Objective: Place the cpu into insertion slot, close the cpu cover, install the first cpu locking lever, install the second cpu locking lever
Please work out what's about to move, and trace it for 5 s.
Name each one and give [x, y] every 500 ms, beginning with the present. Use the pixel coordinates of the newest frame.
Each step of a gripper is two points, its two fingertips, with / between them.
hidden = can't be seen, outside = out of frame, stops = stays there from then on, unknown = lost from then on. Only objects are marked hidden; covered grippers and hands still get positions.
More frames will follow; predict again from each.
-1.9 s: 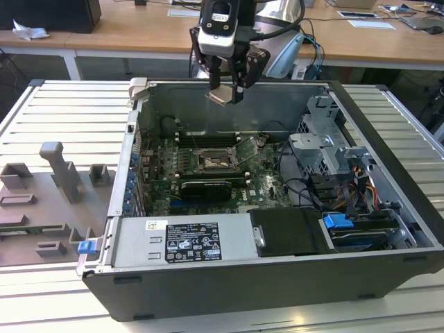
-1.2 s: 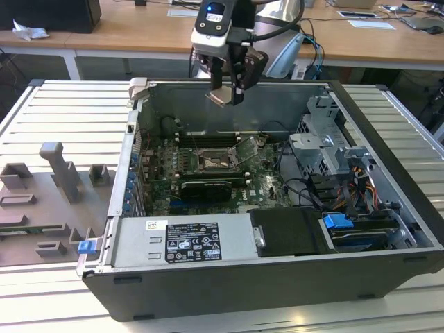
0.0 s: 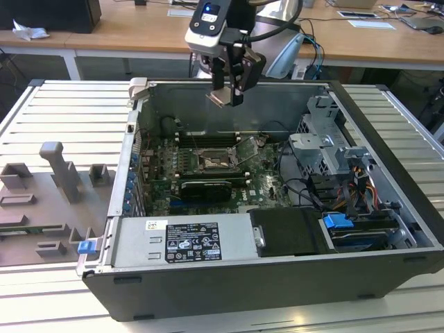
silver CPU chip: [222, 96] [222, 97] [223, 97] [222, 100] [222, 103] [222, 106] [222, 107] [222, 109] stops
gripper: [235, 106]/[219, 94] [235, 107]/[220, 94] [235, 108]/[220, 95] [235, 111]/[220, 98] [234, 114]/[220, 101] [234, 117]/[220, 103] [234, 118]/[220, 105] [233, 119]/[221, 106] [233, 121]/[223, 107] stops

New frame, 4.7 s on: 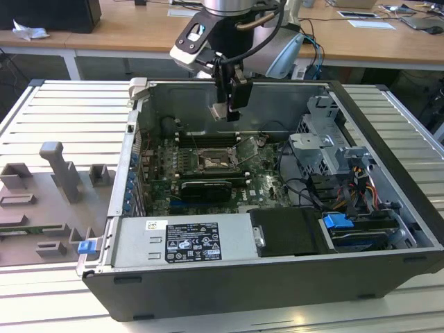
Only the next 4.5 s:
silver CPU chip: [223, 111] [223, 111] [223, 112] [223, 112] [223, 114] [223, 117] [223, 121] [222, 124] [222, 128] [221, 132]
gripper: [232, 122]/[224, 107] [232, 123]/[224, 108] [232, 123]/[224, 109] [232, 124]/[224, 109] [231, 125]/[225, 110] [230, 128]/[225, 113] [230, 132]/[225, 117] [229, 135]/[225, 120] [229, 140]/[224, 125] [228, 143]/[224, 128]

